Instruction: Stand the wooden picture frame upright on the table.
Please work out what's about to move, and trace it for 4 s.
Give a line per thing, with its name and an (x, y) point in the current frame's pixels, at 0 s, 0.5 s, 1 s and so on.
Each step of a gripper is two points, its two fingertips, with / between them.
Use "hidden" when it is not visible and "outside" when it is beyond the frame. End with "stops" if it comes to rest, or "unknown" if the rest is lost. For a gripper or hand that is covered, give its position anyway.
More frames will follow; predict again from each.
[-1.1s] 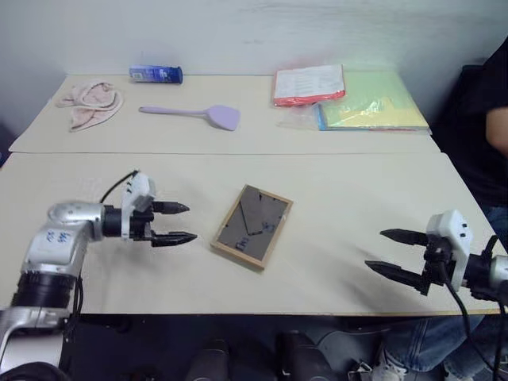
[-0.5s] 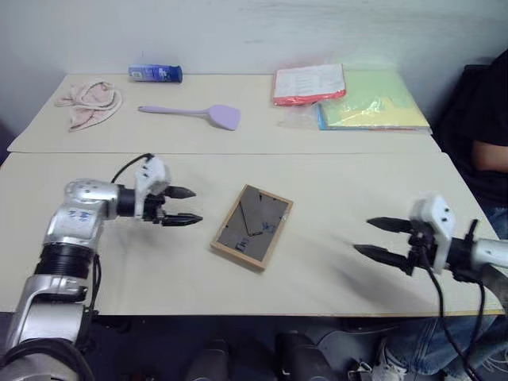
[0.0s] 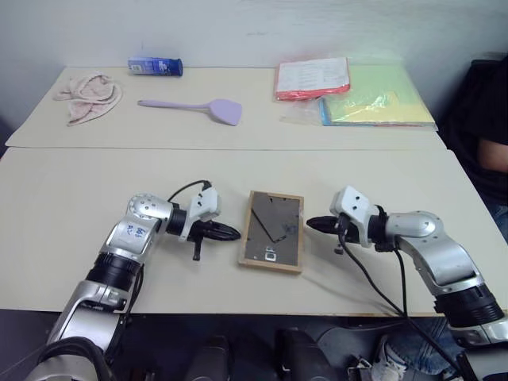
wooden picture frame: (272, 231) (274, 232) (271, 226) (277, 220) (280, 214) (278, 206) (275, 203) (271, 200) (268, 160)
left gripper: (240, 234)/(240, 237) (225, 245)/(229, 244) (260, 251)/(267, 248) (260, 243)/(265, 240) (261, 239)/(266, 236) (258, 229)/(263, 226) (255, 222)/(259, 219) (251, 215)/(256, 212) (215, 194)/(223, 223)
right gripper: (306, 221)/(306, 223) (314, 244)/(314, 245) (297, 244)/(297, 246) (310, 241)/(310, 246) (297, 178)/(283, 205) (289, 185)/(281, 205) (290, 184)/(288, 197) (291, 183)/(295, 189) (283, 178)/(275, 190)

